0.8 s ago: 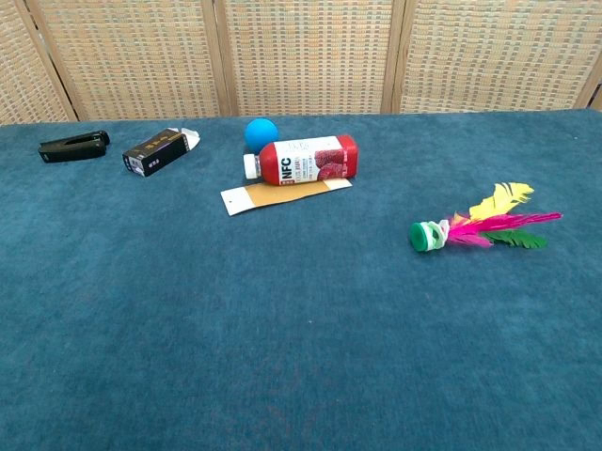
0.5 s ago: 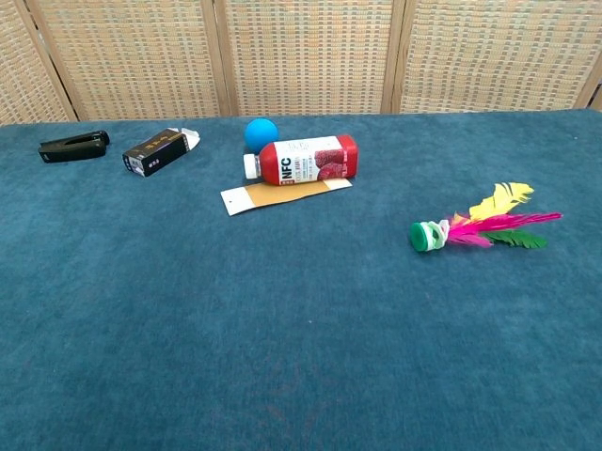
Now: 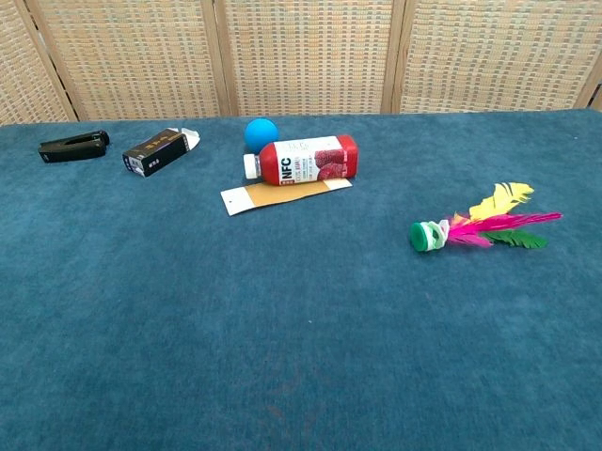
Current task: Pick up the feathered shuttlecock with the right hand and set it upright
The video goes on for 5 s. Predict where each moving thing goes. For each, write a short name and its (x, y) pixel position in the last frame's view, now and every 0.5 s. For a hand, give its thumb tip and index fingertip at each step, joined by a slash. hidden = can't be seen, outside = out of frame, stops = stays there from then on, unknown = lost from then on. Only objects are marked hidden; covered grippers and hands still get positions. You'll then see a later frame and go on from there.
colorful feathered shuttlecock: (483, 224) (483, 224) (483, 224) (483, 224) (483, 224) (483, 224) (483, 224) (483, 224) (484, 224) (486, 219) (509, 192)
right robot hand: outside outside (582, 226)/(566, 179) (566, 229)/(553, 189) (544, 228)/(532, 197) (532, 232)/(523, 207) (530, 231)/(525, 211) (530, 227)/(529, 213) (532, 222)/(533, 212) (534, 208)/(535, 199) (541, 164)/(541, 156)

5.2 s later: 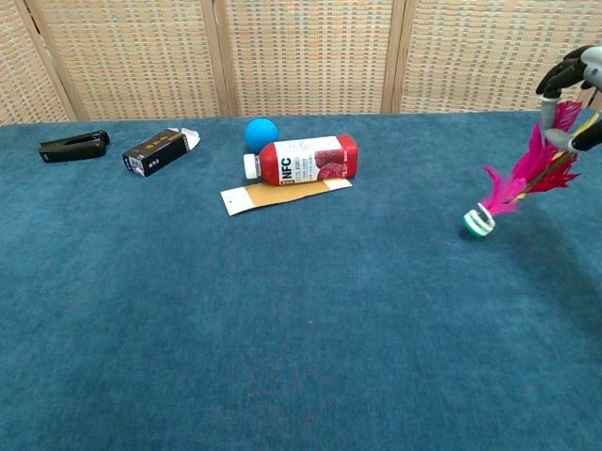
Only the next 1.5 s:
colorful feathered shuttlecock: (529, 172) (543, 173) (532, 167) (555, 179)
right robot hand: (547, 134)/(546, 129) (548, 146)/(549, 139) (541, 148)/(516, 90) outside

